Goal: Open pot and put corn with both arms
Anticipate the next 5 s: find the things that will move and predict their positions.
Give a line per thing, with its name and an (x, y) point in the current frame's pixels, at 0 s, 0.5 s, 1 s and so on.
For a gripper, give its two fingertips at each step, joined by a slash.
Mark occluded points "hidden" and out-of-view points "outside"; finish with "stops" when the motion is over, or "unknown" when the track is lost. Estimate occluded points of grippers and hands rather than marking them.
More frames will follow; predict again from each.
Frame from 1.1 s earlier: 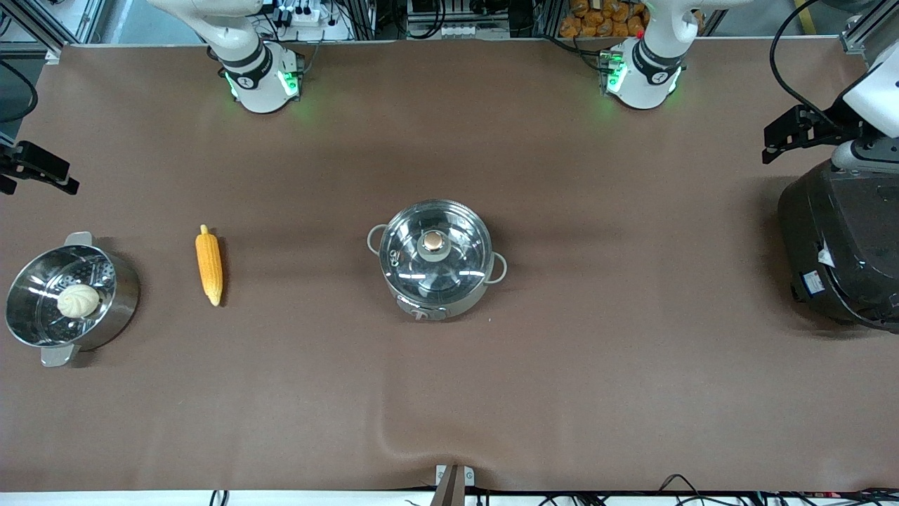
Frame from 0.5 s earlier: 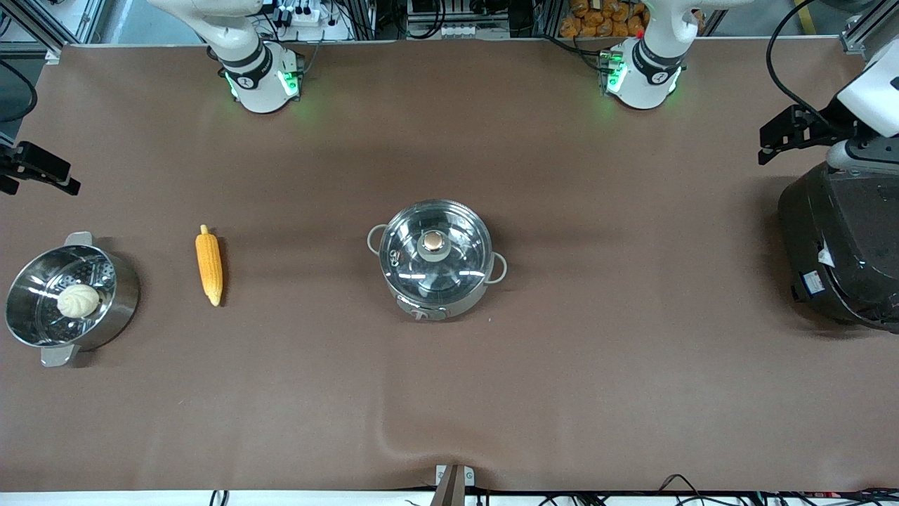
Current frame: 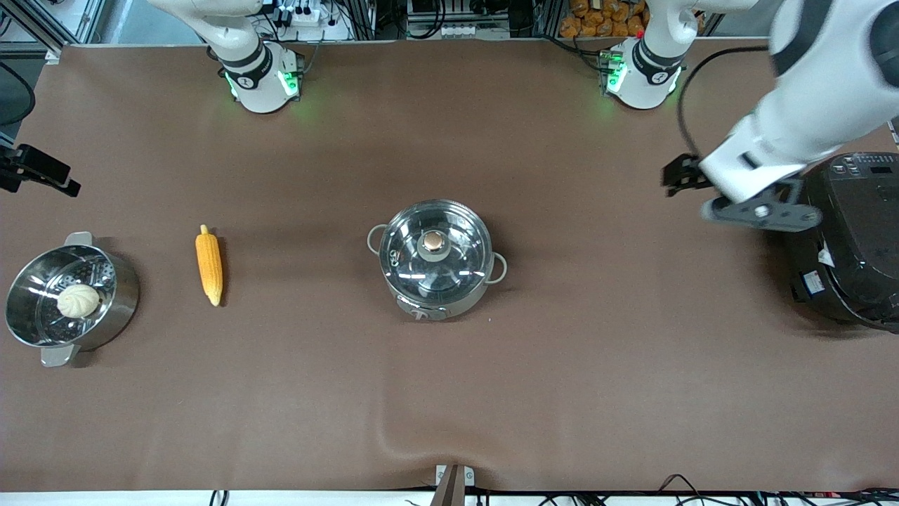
yellow corn cob: (209, 266) (209, 266) (209, 266) (209, 266) (209, 266) (217, 269) (230, 276) (256, 278) (356, 253) (429, 238) (431, 251)
glass pot lid with knob: (435, 252) (435, 252) (435, 252) (435, 252) (435, 252) (435, 252) (434, 252) (449, 258) (563, 291) (639, 316) (619, 319)
robot's left gripper: (675, 191)/(732, 197) (540, 227)/(590, 222) (438, 234)/(482, 230) (419, 242)/(461, 240) (418, 242)/(459, 241) (410, 242)/(451, 242) (418, 245)/(440, 243) (421, 246)/(445, 243) (566, 298)/(588, 284) (639, 317)/(659, 304) (613, 326)/(631, 315)
robot's right gripper: (20, 187)/(75, 191) (68, 216)/(116, 220) (150, 250)/(189, 252) (172, 267)/(207, 264) (193, 267)/(225, 263) (204, 266)/(221, 263) (204, 282)/(220, 276) (242, 285)/(257, 278) (336, 249)/(352, 244) (427, 236)/(442, 233) (419, 253)/(441, 250)

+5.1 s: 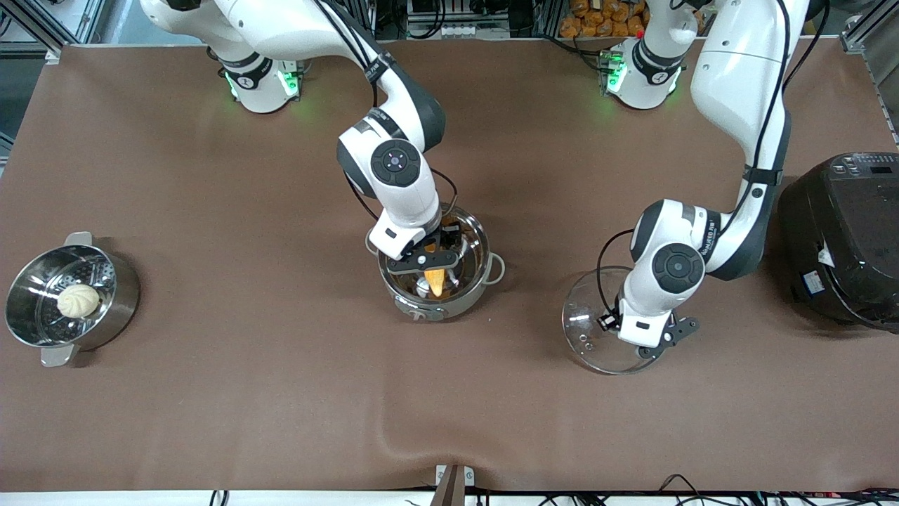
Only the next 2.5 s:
robot's left gripper: (610, 325)/(628, 314) (610, 320)/(634, 306) (629, 318)/(666, 298) (676, 277)/(723, 259) (714, 215)/(769, 205) (755, 162)/(820, 166)
robot's right gripper: (415, 254)/(445, 250) (335, 280)/(380, 278) (164, 287)/(214, 291) (41, 240)/(97, 242) (33, 196)/(89, 198) (29, 198)/(86, 200)

